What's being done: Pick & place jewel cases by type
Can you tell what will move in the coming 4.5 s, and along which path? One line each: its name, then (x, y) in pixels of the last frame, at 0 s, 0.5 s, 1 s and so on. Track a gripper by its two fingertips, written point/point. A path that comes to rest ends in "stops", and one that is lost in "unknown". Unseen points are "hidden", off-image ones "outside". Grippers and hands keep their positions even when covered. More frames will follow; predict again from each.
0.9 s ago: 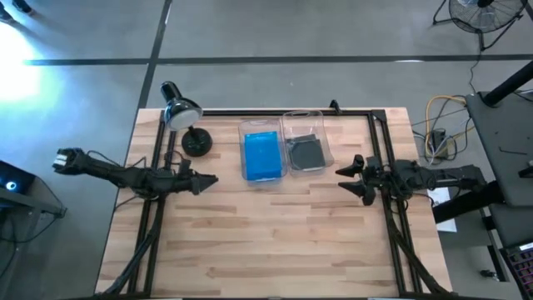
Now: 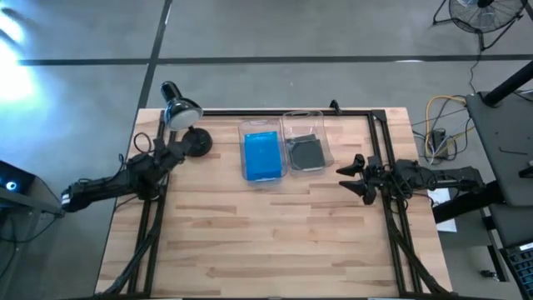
robot's left gripper: (198, 139)/(199, 137) (199, 140)/(199, 137) (212, 171)/(209, 180) stops
robot's right gripper: (339, 182)/(336, 172) (339, 183)/(336, 172) (339, 182)/(336, 172) (339, 182)/(336, 172) (338, 165)/(338, 156) stops

